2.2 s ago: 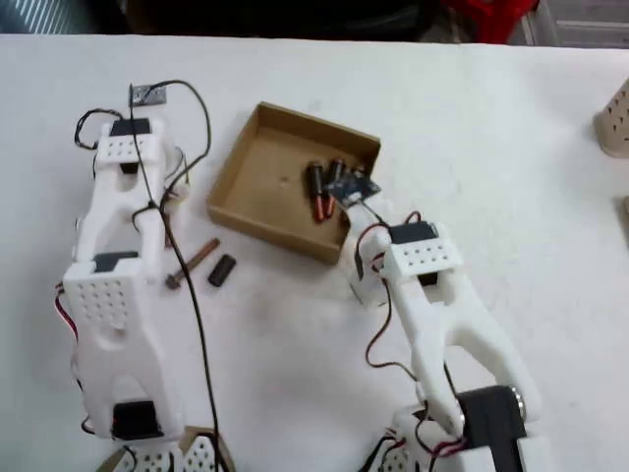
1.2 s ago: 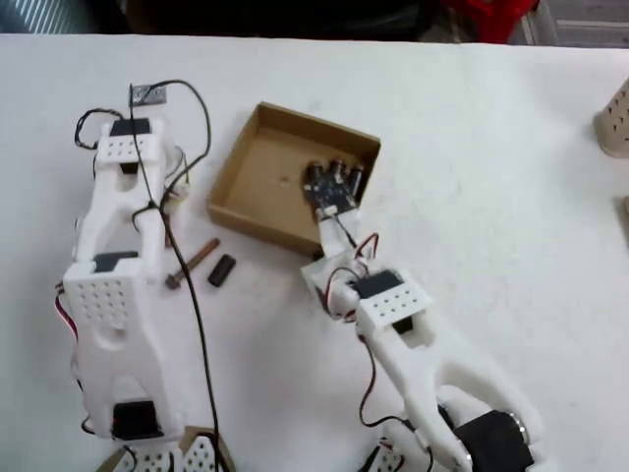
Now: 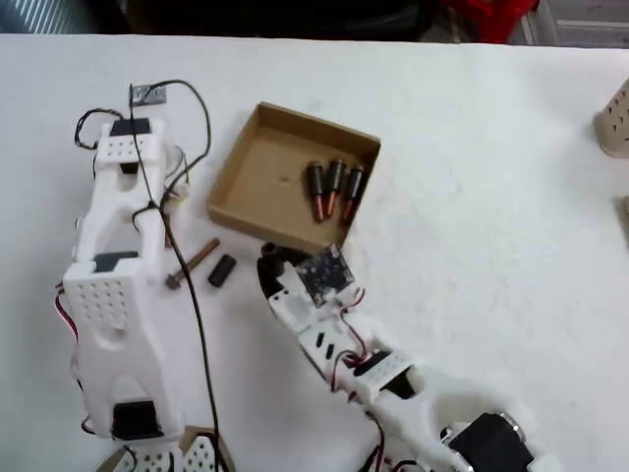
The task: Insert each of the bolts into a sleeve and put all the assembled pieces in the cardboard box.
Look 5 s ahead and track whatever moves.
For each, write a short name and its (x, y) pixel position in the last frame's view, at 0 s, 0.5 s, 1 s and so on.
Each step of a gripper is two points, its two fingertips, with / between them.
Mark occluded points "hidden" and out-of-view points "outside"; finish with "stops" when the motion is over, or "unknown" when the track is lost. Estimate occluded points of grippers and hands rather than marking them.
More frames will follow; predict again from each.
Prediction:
black sleeve: (270, 255) (271, 243) (271, 231) (271, 229) (271, 231) (271, 232) (271, 232) (271, 232) (271, 232) (271, 232) hidden
rusty bolt: (168, 218) (168, 218) (168, 218) (168, 218) (167, 217) (167, 213) (167, 199) hidden (203, 149) (215, 151) (234, 160)
left gripper: (161, 207)/(176, 207) (161, 207)/(176, 207) (161, 207)/(176, 207) (161, 207)/(176, 207) (160, 206)/(175, 206) (160, 203)/(175, 203) (159, 188)/(174, 188) (161, 167)/(175, 167) (183, 151)/(199, 150) (208, 147)/(225, 149) (228, 155)/(246, 159)
right gripper: (261, 260)/(280, 250) (260, 246)/(280, 235) (259, 233)/(279, 219) stops

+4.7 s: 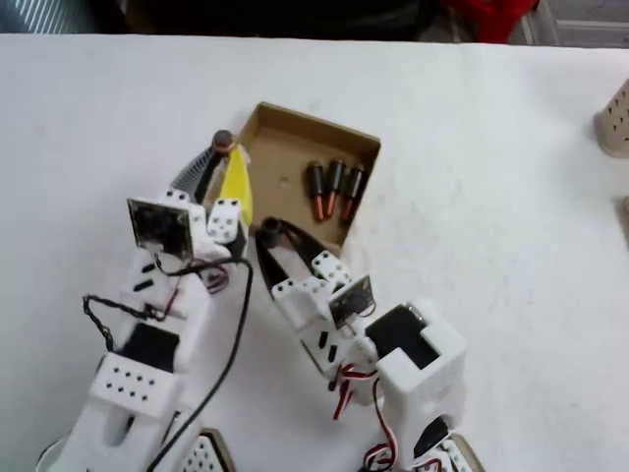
rusty bolt: (222, 151) (242, 165) (263, 179) (278, 191) (274, 200) (270, 208) (267, 224) (267, 224) (271, 240) (272, 239) hidden
left gripper: (216, 147)/(234, 149) (236, 161)/(254, 165) (256, 175)/(274, 180) (271, 188)/(289, 193) (267, 196)/(285, 201) (262, 205)/(280, 208) (258, 219)/(277, 223) (258, 219)/(277, 223) (260, 221)/(334, 255) (251, 198)/(331, 233) (247, 183)/(310, 200)

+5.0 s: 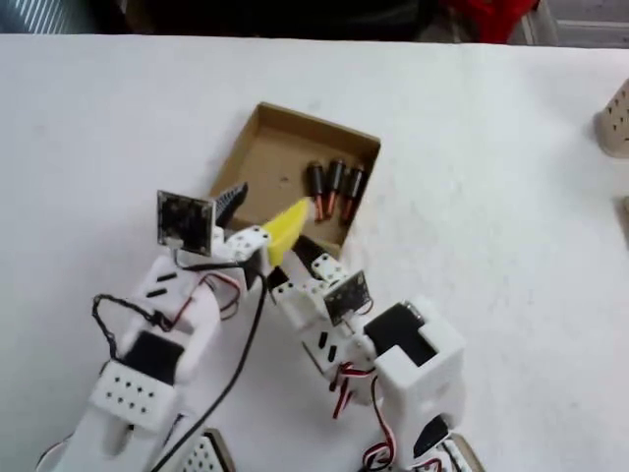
black sleeve: hidden (272, 241) (276, 249) (291, 240) (308, 220) (315, 191) (321, 162) (308, 133) hidden hidden hidden
rusty bolt: hidden (272, 240) (276, 247) (291, 238) (308, 220) (315, 191) (321, 163) (308, 136) (313, 189) (298, 189) (298, 188)
left gripper: (247, 183)/(310, 200) (218, 228)/(231, 229) (158, 253)/(170, 250) (158, 275)/(171, 272) (162, 287)/(174, 285) (158, 293)/(171, 291) (154, 300)/(167, 298) stops
right gripper: (260, 239)/(282, 228) (260, 239)/(282, 228) (264, 245)/(286, 235) (279, 236)/(302, 228) (296, 218)/(320, 211) (302, 193)/(327, 186) (308, 167)/(333, 160) (296, 141)/(320, 132) (301, 181)/(320, 175) (287, 181)/(306, 175) (281, 183)/(309, 175)

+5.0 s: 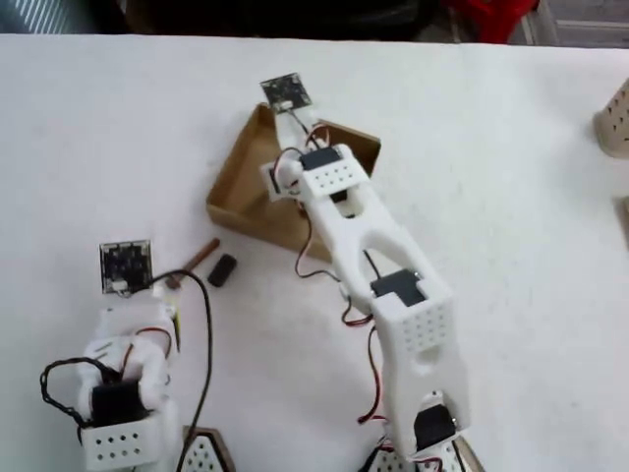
black sleeve: (222, 270) (222, 270) (222, 270) hidden hidden hidden hidden (313, 281) (371, 285) (396, 287) (397, 287)
right gripper: (281, 183)/(309, 175) (288, 189)/(316, 181) (267, 226)/(294, 222) (238, 254)/(264, 256) (215, 262)/(243, 270) (211, 265)/(237, 275) (218, 266)/(237, 274) (274, 274)/(293, 273) (361, 280)/(380, 279) (386, 282)/(406, 281) (387, 283)/(407, 281)

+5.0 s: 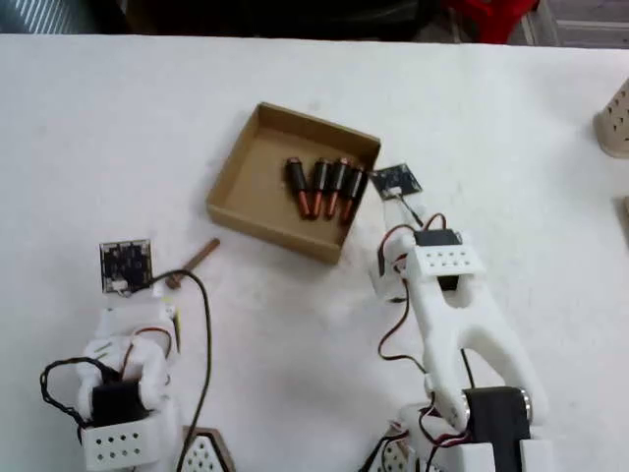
rusty bolt: (193, 264) (193, 264) (193, 264) (193, 264) (193, 264) (193, 264) (193, 264) (193, 264) (192, 261) (182, 242) (179, 231)
left gripper: (154, 300)/(167, 298) (154, 300)/(167, 298) (154, 300)/(167, 298) (154, 300)/(167, 298) (153, 298)/(166, 296) (150, 286)/(163, 284) (162, 270)/(175, 269) (191, 265)/(204, 264) (181, 266)/(194, 263) (158, 250)/(174, 251) (152, 234)/(167, 239)
right gripper: (387, 283)/(407, 281) (387, 284)/(406, 281) (387, 285)/(406, 281) (385, 285)/(404, 281) (383, 287)/(407, 281) (384, 292)/(407, 286) stops

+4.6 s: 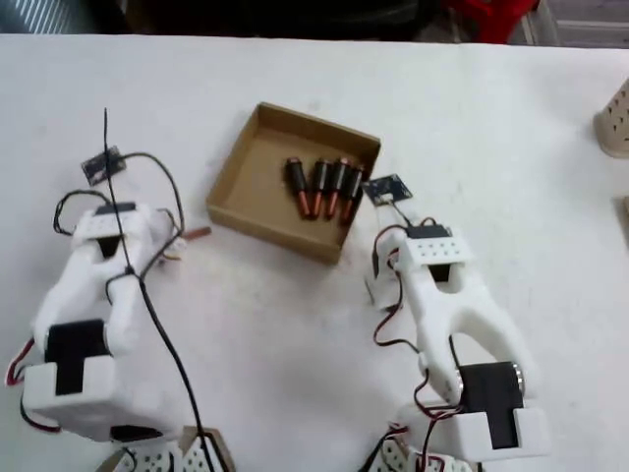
rusty bolt: (180, 237) (179, 229) (178, 222) (177, 218) (177, 218) (172, 223) (170, 237) (172, 245) (175, 244) (173, 243) (169, 249)
left gripper: (153, 246)/(170, 248) (152, 231)/(167, 236) (151, 216)/(163, 225) (152, 208)/(162, 219) (157, 208)/(165, 221) (156, 213)/(166, 218) (159, 226)/(173, 221) (167, 232)/(183, 233) (172, 233)/(188, 236) (169, 230)/(185, 233) (164, 236)/(180, 239)

